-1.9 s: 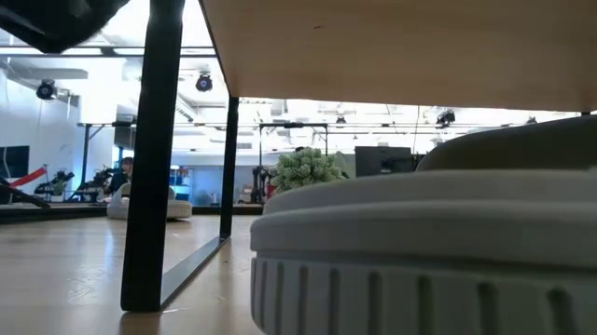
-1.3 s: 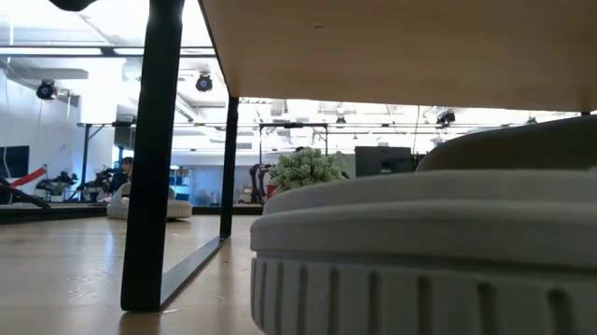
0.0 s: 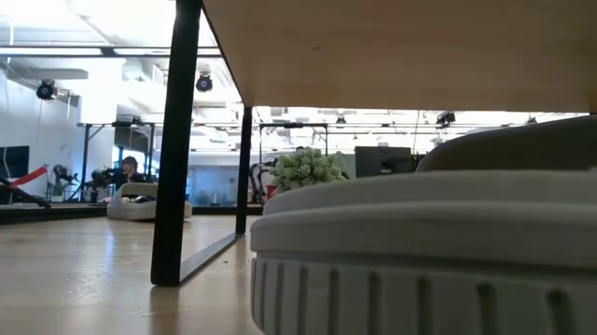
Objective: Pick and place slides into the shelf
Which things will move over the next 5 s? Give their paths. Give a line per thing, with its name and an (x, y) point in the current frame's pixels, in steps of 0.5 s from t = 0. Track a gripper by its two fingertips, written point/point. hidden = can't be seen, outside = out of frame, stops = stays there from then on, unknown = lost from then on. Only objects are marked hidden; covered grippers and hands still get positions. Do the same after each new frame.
beige slide sandal: (466, 237) (466, 237) (462, 232) (457, 226) (453, 221) stops
wooden shelf with black metal frame: (394, 65) (394, 65) (394, 65) (395, 66) (397, 66) (407, 63) (416, 61) (420, 64) stops
left gripper: outside outside outside outside outside outside (336, 117)/(358, 91) (285, 152)/(301, 131) (233, 186)/(244, 171) outside (343, 68)/(365, 47)

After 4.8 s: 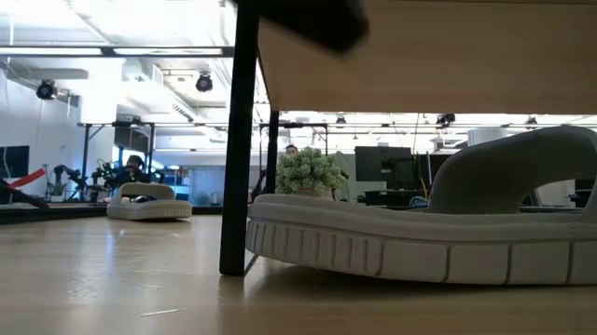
left gripper: (343, 51)/(366, 31) (343, 92)/(365, 72) (321, 88)/(341, 72) (266, 15)/(285, 9) outside outside outside outside outside outside outside

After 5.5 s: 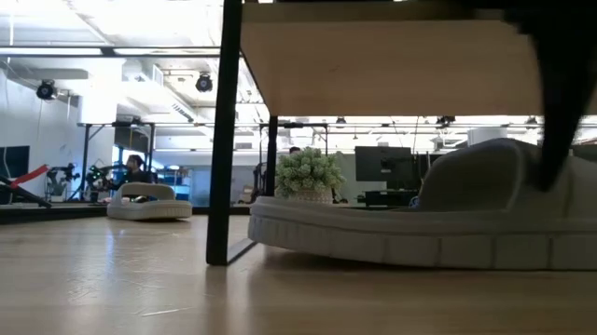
beige slide sandal: (448, 216) (444, 216) (442, 216) (446, 214) (456, 209) (466, 205) (541, 234) (562, 242) (575, 245) (582, 235) (542, 229)
black shoe: hidden hidden (332, 1) (326, 2) (321, 6) (317, 10) stops
right gripper: (545, 190)/(595, 219) (533, 175)/(595, 210) (498, 174)/(575, 212) (473, 173)/(552, 209) (517, 145)/(574, 174) (560, 116)/(595, 140) outside outside outside outside outside

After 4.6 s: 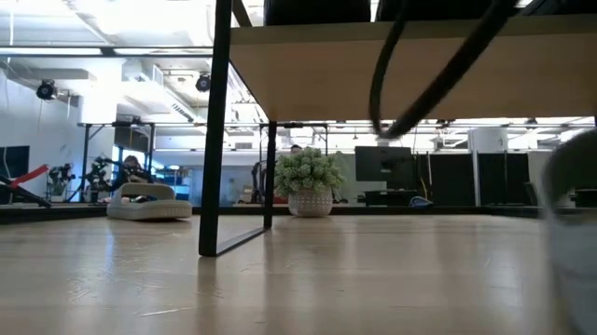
beige slide sandal: (583, 233) (532, 228) (494, 228) (494, 228) (494, 228) (487, 229) (459, 234) (433, 226) (409, 216) (393, 211) (382, 210)
black shoe: (438, 8) (438, 8) (439, 8) (440, 8) (440, 8) (440, 8) (440, 8) (440, 8) (440, 8) (433, 9) (422, 10)
right gripper: outside outside outside outside outside outside outside outside (468, 212)/(491, 222) (449, 209)/(471, 219) (418, 205)/(437, 213)

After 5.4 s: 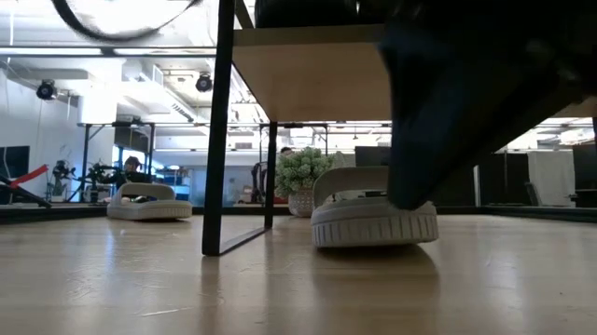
beige slide sandal: (148, 204) (148, 204) (148, 204) (148, 204) (148, 204) (148, 204) (147, 203) (149, 187) (134, 65) hidden hidden
left gripper: outside outside outside outside (154, 170)/(159, 166) (147, 183)/(159, 182) (140, 196)/(160, 198) (140, 174)/(160, 176) (86, 45)/(140, 37) outside outside

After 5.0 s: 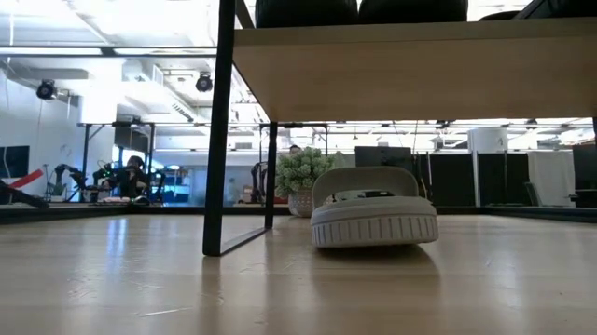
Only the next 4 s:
beige slide sandal: hidden (583, 42) hidden (448, 14) (445, 45) (455, 163) (462, 258) (450, 251) (448, 249)
black shoe: (306, 11) (306, 11) (335, 11) hidden hidden hidden (335, 11) stops
black shoe: (412, 10) (412, 10) (444, 9) hidden hidden hidden (444, 9) hidden (441, 9)
left gripper: outside outside outside outside outside outside (410, 186)/(411, 164) (329, 126)/(395, 110) outside

